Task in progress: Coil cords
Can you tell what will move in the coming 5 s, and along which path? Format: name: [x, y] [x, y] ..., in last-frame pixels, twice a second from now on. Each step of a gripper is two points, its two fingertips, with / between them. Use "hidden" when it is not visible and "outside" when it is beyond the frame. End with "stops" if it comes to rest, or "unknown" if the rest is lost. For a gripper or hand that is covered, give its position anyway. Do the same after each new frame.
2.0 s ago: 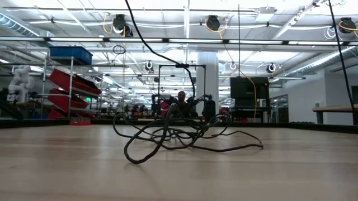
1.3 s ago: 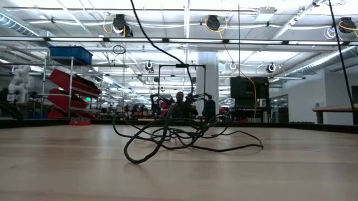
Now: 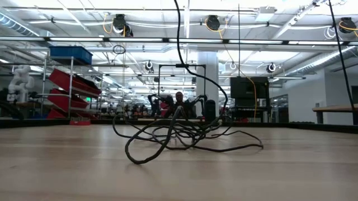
right gripper: outside outside outside outside outside outside outside [176, 32]/[180, 35] [158, 20]/[161, 26] [147, 9]/[149, 16] outside

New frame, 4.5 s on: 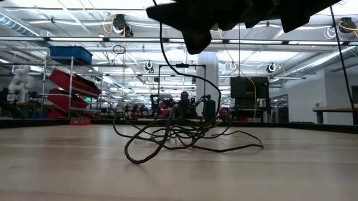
black cord: [181, 122] [182, 122] [180, 122] [178, 121] [176, 121] [174, 120] [173, 118] [177, 121] [182, 120] [179, 121] [178, 121]

